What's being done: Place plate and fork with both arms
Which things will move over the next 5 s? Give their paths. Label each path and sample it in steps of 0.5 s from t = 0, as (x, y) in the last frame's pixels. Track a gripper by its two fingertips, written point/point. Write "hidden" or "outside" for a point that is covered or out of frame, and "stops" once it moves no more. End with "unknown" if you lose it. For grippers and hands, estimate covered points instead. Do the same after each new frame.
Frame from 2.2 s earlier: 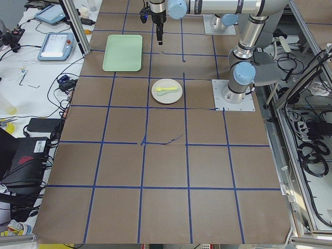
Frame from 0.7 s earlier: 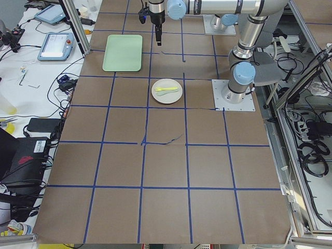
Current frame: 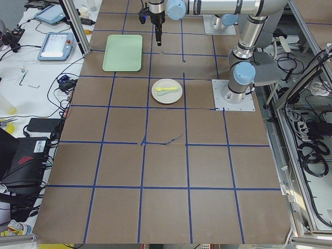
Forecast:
white round plate: (167, 91) (167, 91) (167, 91) (167, 91) (167, 91) (167, 91) (167, 91) (167, 91) (167, 91) (164, 87) (159, 82)
yellow plastic fork: (166, 89) (166, 89) (166, 89) (166, 89) (166, 89) (166, 89) (166, 89) (166, 89) (166, 89) (163, 85) (158, 79)
robot's left gripper: (160, 46)/(160, 37) (160, 47)/(160, 37) (159, 47)/(159, 37) (157, 50)/(157, 40) (155, 63)/(154, 53) (159, 82)/(156, 70) (165, 99)/(162, 86) (169, 109)/(168, 96) (170, 109)/(170, 99) (171, 106)/(171, 104) (167, 102)/(167, 101)

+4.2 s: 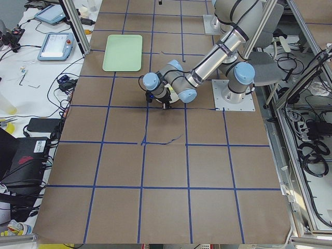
white round plate: (167, 91) (162, 85) (157, 79) (153, 75) hidden hidden hidden hidden (126, 49) stops
yellow plastic fork: (166, 89) (161, 83) (156, 77) (153, 73) hidden hidden hidden hidden hidden hidden (126, 49)
pale green spoon: (167, 93) hidden hidden hidden hidden hidden hidden hidden hidden hidden (127, 52)
robot's left gripper: (170, 108)/(171, 101) (170, 105)/(170, 104) (163, 96)/(163, 96) (149, 81)/(149, 81) (132, 62)/(132, 62) (125, 58)/(125, 58) (126, 59)/(126, 59) (126, 59)/(126, 58) (123, 61)/(124, 52) (129, 67)/(130, 56) (132, 66)/(134, 55)
robot's right gripper: (160, 5)/outside (160, 4)/outside (159, 3)/outside (159, 3)/outside (159, 2)/outside (160, 2)/outside (160, 3)/outside (158, 2)/outside (145, 10)/(145, 3) (130, 27)/(130, 21) (124, 42)/(124, 37)

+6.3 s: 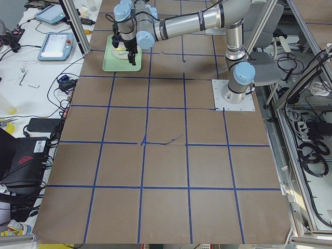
yellow plastic fork: (126, 49) (125, 48) (125, 47) hidden hidden hidden hidden hidden hidden hidden (125, 37)
robot's left gripper: (135, 65)/(136, 54) (135, 66)/(137, 55) (135, 66)/(136, 55) (134, 66)/(136, 55) (135, 66)/(136, 55) (137, 67)/(138, 56) (137, 68)/(138, 57) (137, 65)/(138, 54) (141, 56)/(141, 45) (150, 51)/(148, 41) (152, 54)/(150, 45)
robot's right gripper: (127, 51)/(127, 47) (128, 52)/(128, 48) (127, 50)/(127, 49) (126, 44)/(126, 43) (123, 33)/(123, 32) (124, 37)/(124, 36) (125, 38)/(126, 37) (126, 31)/(128, 24) (140, 17)/(142, 10) (159, 6)/outside (162, 3)/outside

